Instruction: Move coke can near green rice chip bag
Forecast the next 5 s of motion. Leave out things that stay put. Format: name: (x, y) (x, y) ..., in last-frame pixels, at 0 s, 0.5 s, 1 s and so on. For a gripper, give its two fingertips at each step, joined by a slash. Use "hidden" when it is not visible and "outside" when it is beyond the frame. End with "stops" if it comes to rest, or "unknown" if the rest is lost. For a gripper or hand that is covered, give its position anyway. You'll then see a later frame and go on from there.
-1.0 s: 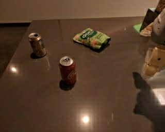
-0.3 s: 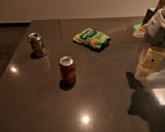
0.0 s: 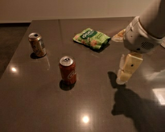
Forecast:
red coke can: (68, 71) (68, 71) (68, 71) (68, 71) (68, 71) (68, 71) (71, 67) (77, 61) (84, 53) (86, 48) (85, 45)
robot gripper: (120, 82)/(113, 39) (102, 84)/(95, 43) (89, 86)/(81, 47) (79, 87)/(72, 50) (72, 84)/(66, 53) (65, 82)/(61, 57) (66, 75)/(63, 55) (71, 66)/(69, 51) (78, 55)/(77, 43) (80, 49)/(80, 38) (79, 45)/(80, 35)

